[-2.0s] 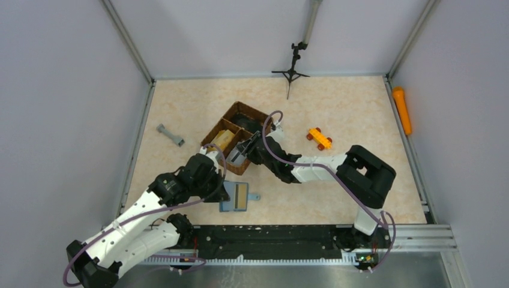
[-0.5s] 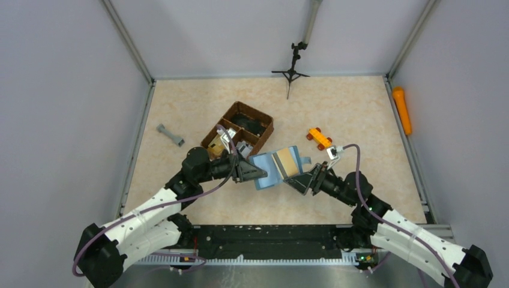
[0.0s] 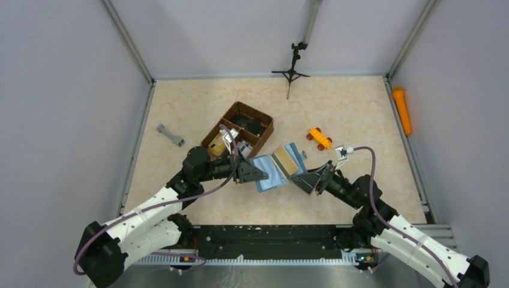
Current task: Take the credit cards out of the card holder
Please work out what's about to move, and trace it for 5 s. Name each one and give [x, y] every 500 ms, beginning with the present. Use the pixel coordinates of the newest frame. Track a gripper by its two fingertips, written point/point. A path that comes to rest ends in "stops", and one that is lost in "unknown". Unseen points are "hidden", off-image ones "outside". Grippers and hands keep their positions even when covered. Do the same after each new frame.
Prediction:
blue card holder: [278, 167] [279, 169] [276, 173] [282, 182] [283, 178] [289, 177] [289, 177] [288, 177] [287, 174] stops
gold card with black stripe: [285, 162] [282, 166] [286, 169] [291, 180] [293, 177] [300, 177] [301, 177] [299, 177] [298, 175] stops
robot's left gripper: [268, 176]/[268, 176] [268, 176]/[268, 176] [267, 179]/[267, 179] [270, 187]/[270, 187] [272, 183]/[272, 183] [266, 178]/[271, 178] [265, 177]/[269, 178] [290, 169]/[291, 169] stops
robot's right gripper: [289, 176]/[295, 172] [292, 175]/[299, 169] [287, 176]/[296, 172] [292, 170]/[293, 170] [292, 174]/[296, 173] [297, 176]/[298, 176] [303, 177]/[304, 177] [299, 173]/[300, 173] [299, 172]/[299, 172] [296, 172]/[297, 172] [295, 170]/[295, 170]

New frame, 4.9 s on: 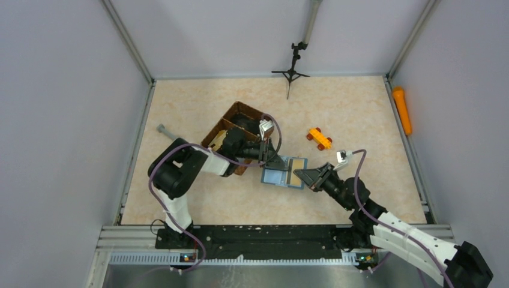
blue card holder: [285, 172] [283, 170] [285, 171] [285, 171] [285, 170] [284, 170] [282, 169] [282, 170] [285, 170] [295, 168] [302, 168]
gold card with black stripe: [296, 173] [294, 170] [294, 171] [293, 170] [292, 170] [291, 170] [290, 170] [289, 171] [291, 170] [286, 168] [278, 159]
robot's left gripper: [289, 169]/[289, 168] [288, 167]/[288, 167] [288, 167]/[288, 167] [288, 168]/[288, 168] [285, 166]/[285, 166] [285, 166]/[285, 166] [284, 165]/[284, 165] [283, 165]/[283, 165] [283, 166]/[283, 166] [281, 163]/[281, 163] [276, 164]/[276, 164]
robot's right gripper: [295, 170]/[295, 170] [293, 168]/[294, 168] [296, 168]/[297, 168] [298, 170]/[299, 170] [299, 170]/[299, 171] [301, 171]/[301, 172] [295, 173]/[297, 174] [298, 173]/[298, 173] [301, 173]/[302, 173] [303, 173]/[304, 173] [316, 170]/[316, 170]

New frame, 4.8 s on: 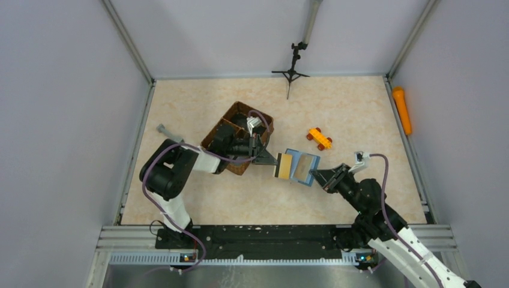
blue card holder: [301, 167] [304, 170] [303, 171] [300, 169] [301, 169] [303, 170] [302, 169] [296, 164] [293, 162] [291, 159] [290, 149]
gold card with black stripe: [283, 166] [272, 151] [244, 141] [222, 141] [222, 141] [222, 141] [222, 141] [222, 141] hidden hidden hidden
second gold card with black stripe: [304, 168] [310, 171] [309, 171] [306, 169] [307, 169] [309, 170] [308, 169] [302, 165] [300, 163] [298, 160] [299, 153]
robot's left gripper: [278, 162]/[278, 162] [269, 150]/[269, 150] [235, 127]/[235, 127] [217, 123]/[217, 123] [220, 130]/[220, 130] [216, 129]/[228, 136] [225, 140]/[247, 141] [264, 159]/[274, 160] [271, 155]/[278, 158] [281, 156]/[283, 156] [285, 148]/[285, 148]
robot's right gripper: [311, 170]/[312, 170] [317, 173]/[317, 173] [314, 173]/[315, 173] [312, 171]/[313, 171] [313, 171]/[314, 171] [315, 172]/[316, 172] [315, 171]/[316, 171] [311, 166]/[311, 166] [309, 164]/[309, 164] [306, 161]/[307, 161] [299, 156]/[302, 157]

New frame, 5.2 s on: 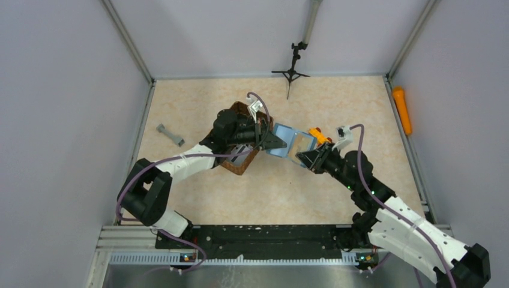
blue card holder: [291, 145] [284, 146] [281, 148] [280, 147] stops
second gold card with black stripe: [300, 149] [291, 149] [289, 150] [287, 148] [288, 144] stops
robot's left gripper: [286, 144]/[286, 144] [281, 145]/[281, 145] [277, 148]/[277, 149] [273, 147]/[274, 147] [273, 145]/[273, 145] [271, 141]/[271, 141] [272, 142]/[272, 143] [273, 143]/[273, 143] stops
robot's right gripper: [297, 153]/[299, 153] [293, 141]/[297, 141] [293, 143]/[300, 142] [291, 145]/[298, 144] [290, 144]/[301, 143] [295, 146]/[300, 145] [296, 145]/[298, 144] [295, 145]/[296, 145] stops

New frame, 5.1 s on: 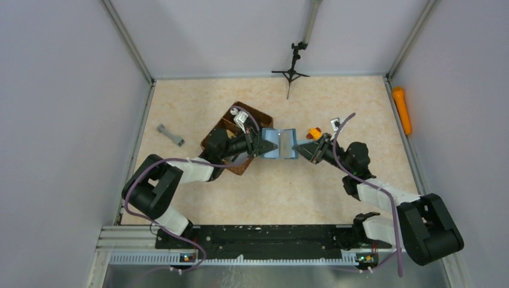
blue card holder: [279, 144] [286, 150] [285, 149] [285, 148] [285, 146] [285, 146] [285, 145] [285, 145] [288, 146] [292, 146] [294, 149]
robot's right gripper: [293, 146]/[294, 146] [290, 150]/[294, 149] [289, 150]/[295, 149] [288, 150]/[295, 149] [292, 149]/[292, 149] [293, 149]/[294, 149] [293, 146]/[299, 146] [311, 143]/[319, 142] [294, 153]/[298, 152] [292, 150]/[299, 150] [294, 145]/[297, 145]

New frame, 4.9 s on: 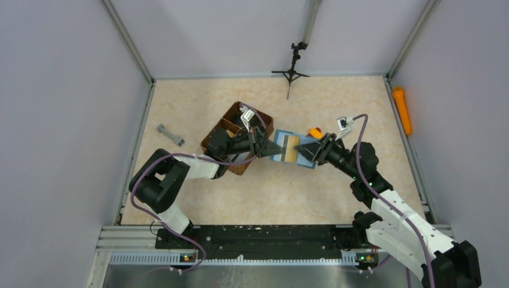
blue card holder: [294, 149] [295, 149] [296, 150] [290, 146] [259, 122] [223, 114] [199, 112] [191, 115] [196, 114] [230, 120] [262, 131]
second gold card with black stripe: [290, 149] [290, 148] [293, 150] [300, 150] [296, 152] [261, 148] [236, 136] [223, 137] [221, 140] hidden hidden
robot's left gripper: [285, 150]/[285, 150] [284, 150]/[284, 150] [284, 149]/[284, 149] [280, 146]/[280, 146] [252, 129]/[252, 129] [216, 122]/[216, 122] [199, 123]/[199, 123] [190, 128]/[190, 128] [191, 128]/[191, 128] [220, 128]/[220, 128] [255, 137]/[255, 137]
robot's right gripper: [295, 146]/[299, 145] [295, 147]/[295, 147] [299, 148]/[299, 148] [305, 150]/[305, 150] [302, 152]/[302, 152] [268, 150]/[268, 150] [238, 137]/[238, 138] [226, 134]/[226, 134] [220, 134]/[224, 137] [259, 131]/[267, 133] [290, 147]/[304, 146]

